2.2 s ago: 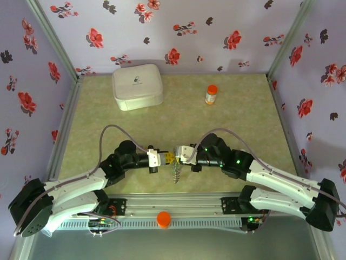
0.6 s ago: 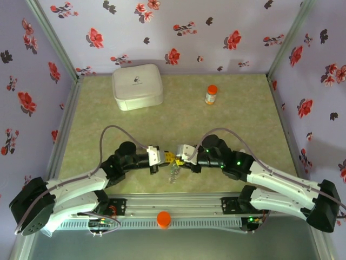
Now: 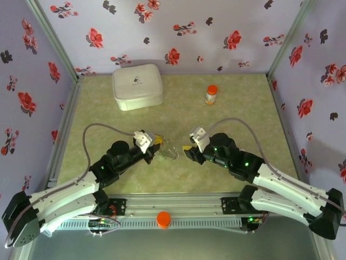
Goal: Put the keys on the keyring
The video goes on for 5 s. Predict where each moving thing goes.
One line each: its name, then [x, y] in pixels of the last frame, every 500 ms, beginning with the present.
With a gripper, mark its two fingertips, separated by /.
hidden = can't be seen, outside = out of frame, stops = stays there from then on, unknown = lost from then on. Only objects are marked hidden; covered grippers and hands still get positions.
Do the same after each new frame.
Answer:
large metal keyring: [167, 148] [144, 141] [120, 134] [119, 135] [118, 137] [117, 138] [118, 138] [119, 138] [127, 137] [138, 134] [136, 134]
key with green tag: [165, 155] hidden hidden hidden [117, 153] [117, 153] [118, 153] [118, 152] hidden [135, 148] [134, 147]
robot's left gripper: [162, 138]/[162, 138] [140, 130]/[140, 130] [111, 126]/[111, 126] [106, 130]/[106, 130] [106, 131]/[106, 131] [106, 131]/[106, 131] [107, 131]/[107, 131] [107, 131]/[107, 131] [116, 129]/[116, 129] [128, 126]/[128, 126] [129, 124]/[129, 124]
robot's right gripper: [184, 147]/[190, 140] [177, 152]/[181, 147] [157, 150]/[162, 144] [144, 144]/[149, 140] [143, 147]/[148, 145] [141, 148]/[144, 147] [140, 149]/[144, 147] [141, 150]/[141, 150] [160, 149]/[160, 149] [188, 152]/[188, 152] [190, 149]/[190, 149]

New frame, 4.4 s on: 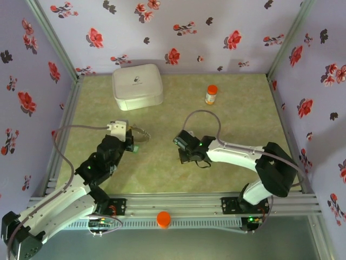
large metal keyring: [138, 134] [137, 134] [135, 134] [135, 134] [135, 134] [135, 134] [135, 134] [135, 134] [135, 134] [140, 136] [145, 139]
key with green tag: [135, 148] [134, 147] [132, 147] [133, 146] [135, 145] [135, 146] [134, 146] [134, 146] [135, 146] [138, 147] [142, 148]
key with yellow tag: hidden hidden hidden hidden [186, 155] [186, 155] [186, 155] [185, 155] [185, 154] [182, 154] [179, 153]
robot's left gripper: [128, 127]/[128, 127] [129, 125]/[129, 125] [126, 125]/[126, 125] [126, 125]/[126, 125] [126, 125]/[126, 125] [127, 125]/[127, 125] [127, 126]/[127, 126] [127, 126]/[127, 126] [127, 126]/[127, 126] [127, 126]/[127, 126] [138, 129]/[138, 129]
robot's right gripper: [187, 154]/[187, 154] [190, 148]/[190, 148] [187, 149]/[190, 150] [190, 143]/[197, 145] [189, 149]/[195, 149] [189, 151]/[192, 151] [187, 150]/[190, 151] [185, 149]/[188, 149] [187, 148]/[188, 148] [184, 148]/[184, 148] [178, 150]/[178, 150]

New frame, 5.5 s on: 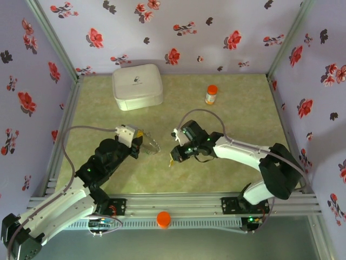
large metal keyring: [149, 143] [144, 138] [144, 138] [143, 138] [143, 139] [143, 139] [143, 139] [143, 139] [143, 140] [155, 144] [164, 146]
key with green tag: [144, 151] [141, 147] [141, 147] [143, 149] [143, 149] [143, 149] [143, 149] [143, 150] [144, 150] [158, 154] [162, 157]
key with yellow tag: [171, 161] [167, 146] [176, 156] [180, 159] [181, 158] [181, 158] [181, 158] [181, 157] [183, 155] [183, 145] [179, 140]
robot's left gripper: [142, 132]/[142, 132] [136, 129]/[136, 129] [135, 129]/[135, 129] [135, 129]/[135, 129] [135, 129]/[135, 129] [135, 129]/[135, 129] [135, 129]/[135, 129] [135, 130]/[135, 130] [135, 130]/[135, 130] [149, 134]/[149, 134] [162, 136]/[162, 136]
robot's right gripper: [172, 157]/[172, 157] [169, 140]/[169, 140] [183, 150]/[186, 151] [188, 150]/[195, 150] [184, 152]/[189, 151] [185, 157]/[188, 156] [186, 158]/[188, 157] [186, 158]/[186, 158] [185, 151]/[185, 151] [186, 142]/[186, 142] [178, 134]/[178, 134]

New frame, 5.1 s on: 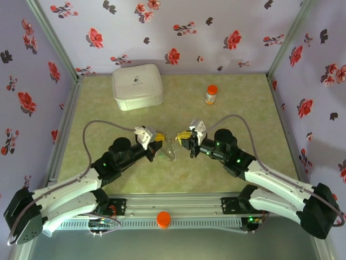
large metal keyring: [166, 147] [169, 149] [172, 151] [174, 153] [175, 153] [176, 154] [176, 156] [177, 158] [177, 159] stops
key with green tag: [163, 157] [166, 158] [169, 159] [171, 159] [171, 159] [171, 160] [171, 162] [170, 164] stops
key with yellow tag: [178, 139] [177, 141] [176, 143] [175, 142] [178, 143] [180, 146] [180, 148] [180, 150] [179, 152] [178, 153] [177, 155]
robot's left gripper: [164, 137]/[164, 137] [171, 143]/[171, 143] [172, 143]/[172, 143] [172, 144]/[172, 144] [173, 145]/[173, 145] [174, 147]/[174, 147] [175, 150]/[175, 150] [176, 150]/[176, 150] [176, 150]/[176, 150] [176, 151]/[176, 151] [176, 153]/[176, 153]
robot's right gripper: [179, 136]/[179, 136] [177, 140]/[177, 140] [176, 140]/[176, 140] [174, 140]/[174, 140] [177, 139]/[177, 139] [182, 144]/[182, 144] [180, 147]/[180, 147] [180, 148]/[180, 148] [180, 147]/[180, 147] [179, 148]/[179, 148] [180, 152]/[180, 152]

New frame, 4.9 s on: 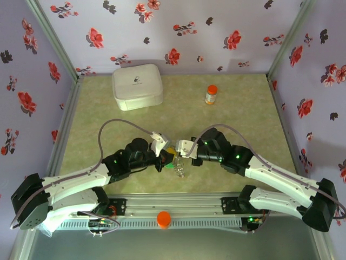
key with green tag: [171, 165] [170, 165] [169, 166] [171, 169] [173, 171] [170, 169] [170, 170] [174, 173] [175, 176] [173, 175] [170, 174]
robot's right gripper: [180, 151]/[180, 151] [179, 156]/[179, 156] [185, 161]/[185, 154] [182, 154]/[183, 149] [180, 157]/[180, 153] [179, 159]/[179, 156] [184, 160]/[185, 150] [184, 162]/[187, 152] [181, 163]/[182, 155] [179, 161]/[180, 157] [182, 157]/[182, 157]

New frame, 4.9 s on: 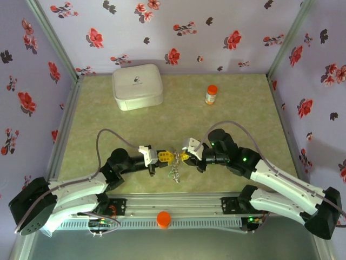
key with yellow tag: [182, 156] [180, 158] [175, 160] [174, 162] [174, 162] [174, 162] [175, 163] [176, 161] [177, 158] [180, 154] [177, 159]
robot's right gripper: [182, 157]/[182, 157] [180, 160]/[180, 160] [187, 162]/[189, 154] [178, 161]/[178, 156] [175, 161]/[176, 159] [177, 159]/[177, 159] [178, 161]/[178, 161] [177, 160]/[177, 160] [177, 160]/[178, 154] [176, 162]/[177, 155] [175, 160]/[175, 160]

